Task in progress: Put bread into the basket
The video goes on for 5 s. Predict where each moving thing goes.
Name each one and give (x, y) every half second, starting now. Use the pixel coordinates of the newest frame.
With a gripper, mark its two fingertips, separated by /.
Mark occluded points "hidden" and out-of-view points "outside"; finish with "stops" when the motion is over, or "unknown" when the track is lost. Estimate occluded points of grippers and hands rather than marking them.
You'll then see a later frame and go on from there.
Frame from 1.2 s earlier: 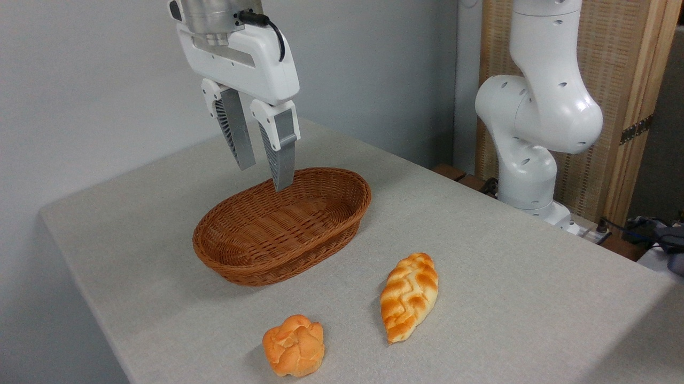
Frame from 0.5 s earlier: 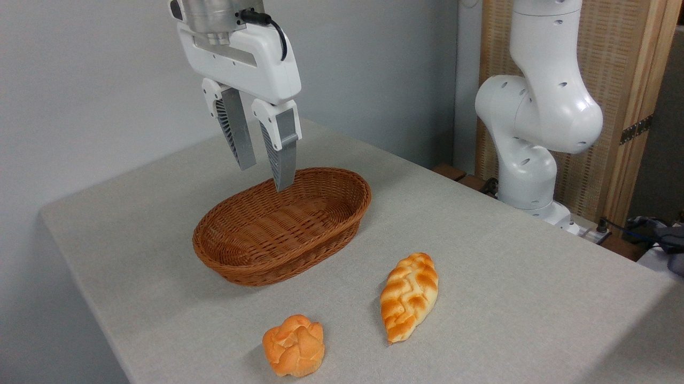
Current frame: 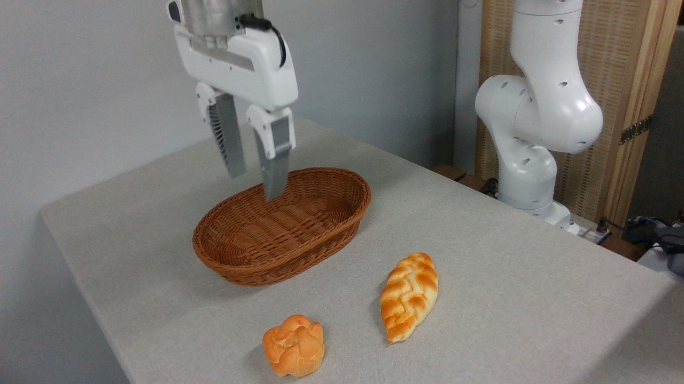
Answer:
round orange bread roll: (294, 346) (294, 346) (293, 345) (292, 344) (292, 344) (292, 345) (286, 342) (259, 278) (248, 223) (255, 220) (264, 235)
white gripper with grey fingers: (238, 175)/(275, 197) (273, 262)/(304, 292) (287, 294)/(314, 325) (296, 313)/(318, 342) (303, 328)/(321, 355) (303, 330)/(318, 352) (299, 326)/(310, 343) (273, 264)/(283, 278) (261, 211)/(268, 222) (258, 207)/(264, 220) (252, 217)/(260, 236)

